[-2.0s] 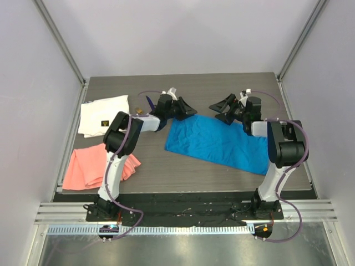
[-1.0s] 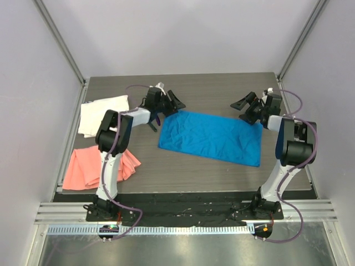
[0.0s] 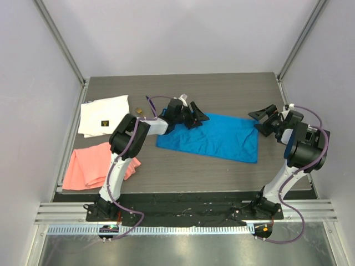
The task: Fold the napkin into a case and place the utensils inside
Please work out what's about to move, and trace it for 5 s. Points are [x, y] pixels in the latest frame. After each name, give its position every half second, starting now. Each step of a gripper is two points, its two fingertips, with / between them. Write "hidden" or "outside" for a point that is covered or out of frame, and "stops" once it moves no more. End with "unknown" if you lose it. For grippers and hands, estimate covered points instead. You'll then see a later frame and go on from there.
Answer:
blue napkin: [209, 136] [209, 135] [209, 135] [210, 136] [211, 138] [210, 138] [211, 136] [213, 135] [219, 137] [229, 139] [227, 138]
robot's left gripper: [201, 124]/[208, 119] [201, 123]/[208, 118] [201, 123]/[208, 118] [203, 124]/[211, 120] [204, 126]/[214, 122] [203, 120]/[213, 116] [199, 127]/[209, 122] [198, 122]/[207, 118] [197, 123]/[206, 119] [196, 123]/[205, 118] [186, 131]/[197, 128]
robot's right gripper: [250, 115]/[256, 125] [250, 110]/[258, 121] [236, 110]/[241, 119] [252, 108]/[261, 120] [255, 132]/[267, 139] [253, 141]/[264, 146] [254, 139]/[261, 142] [255, 137]/[261, 139] [259, 137]/[259, 137] [281, 136]/[281, 136] [250, 120]/[250, 120]

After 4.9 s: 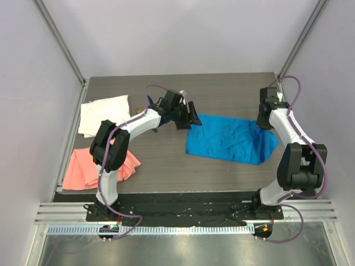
blue napkin: [231, 139] [217, 137] [213, 137] stops
robot's left gripper: [191, 128]/[201, 124] [180, 129]/[191, 126] [178, 129]/[188, 125] [178, 132]/[188, 128] [178, 134]/[188, 130] [178, 134]/[188, 130] [178, 132]/[188, 128] [192, 138]/[195, 137] [187, 148]/[190, 147] [188, 149]/[190, 148] [189, 151]/[192, 150]
robot's right gripper: [265, 128]/[265, 128] [223, 123]/[223, 123] [209, 124]/[209, 124] [203, 126]/[203, 126] [199, 129]/[199, 129] [195, 129]/[197, 131] [196, 120]/[203, 123] [210, 139]/[211, 140] [211, 146]/[215, 148] [211, 144]/[215, 146] [210, 141]/[213, 143]

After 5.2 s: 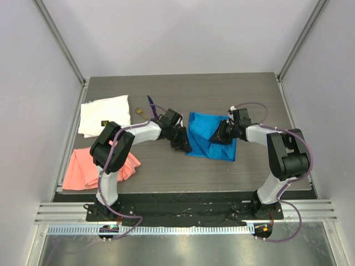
robot's left gripper: [189, 151]/[192, 151] [189, 151]/[192, 150] [189, 151]/[192, 151] [189, 151]/[191, 150] [189, 151]/[191, 150] [189, 151]/[191, 150] [189, 151]/[191, 150] [189, 151]/[191, 150] [190, 146]/[195, 144] [200, 110]/[201, 109] [201, 113]/[202, 112]
robot's right gripper: [210, 140]/[212, 141] [210, 140]/[212, 141] [210, 138]/[210, 138] [216, 121]/[216, 121] [226, 121]/[226, 121] [228, 114]/[228, 114] [230, 114]/[230, 114] [230, 113]/[230, 113] [231, 111]/[237, 113] [227, 124]/[228, 125] [219, 132]/[219, 132]

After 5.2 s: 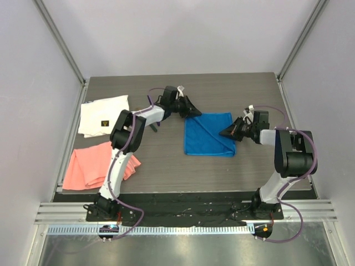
blue napkin: [209, 134] [210, 136] [209, 134] [208, 135] [207, 136] [207, 136] [207, 136] [208, 135] [208, 138] [208, 143] [207, 145]
robot's left gripper: [200, 114]/[201, 113] [196, 116]/[198, 114] [195, 111]/[204, 104] [207, 117]/[212, 111] [201, 121]/[206, 116] [199, 120]/[207, 112] [191, 125]/[194, 124] [189, 141]/[191, 141] [199, 154]/[201, 153] [215, 163]/[224, 162] [177, 133]/[186, 130]
robot's right gripper: [220, 133]/[220, 133] [223, 137]/[227, 144] [230, 130]/[237, 138] [221, 130]/[228, 137] [220, 142]/[224, 151] [226, 133]/[236, 140] [206, 136]/[216, 141] [210, 152]/[210, 152] [223, 143]/[223, 143] [228, 124]/[234, 127] [210, 152]/[213, 153]

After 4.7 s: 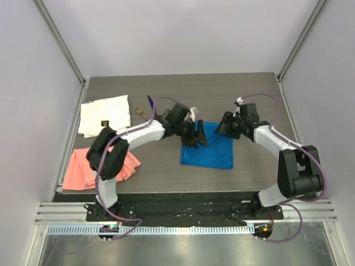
robot's left gripper: [198, 147]/[208, 145] [182, 127]/[186, 125] [185, 123]/[189, 123] [187, 120]/[191, 120] [187, 122]/[191, 122] [191, 123]/[193, 123] [191, 123]/[192, 123] [191, 119]/[191, 119] [189, 115]/[189, 115] [188, 120]/[188, 120] [188, 118]/[188, 118]
robot's right gripper: [215, 132]/[223, 135] [211, 152]/[214, 153] [211, 152]/[213, 153] stops

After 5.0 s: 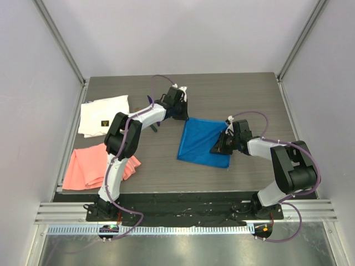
robot's right gripper: [211, 151]/[211, 152] [210, 151]/[211, 152] [208, 125]/[217, 131] [199, 118]/[203, 122] [191, 122]/[192, 122] [191, 123]/[191, 123] [191, 123]/[191, 123] [190, 121]/[195, 125] [209, 121]/[215, 129] [223, 117]/[229, 126] [214, 114]/[220, 123]

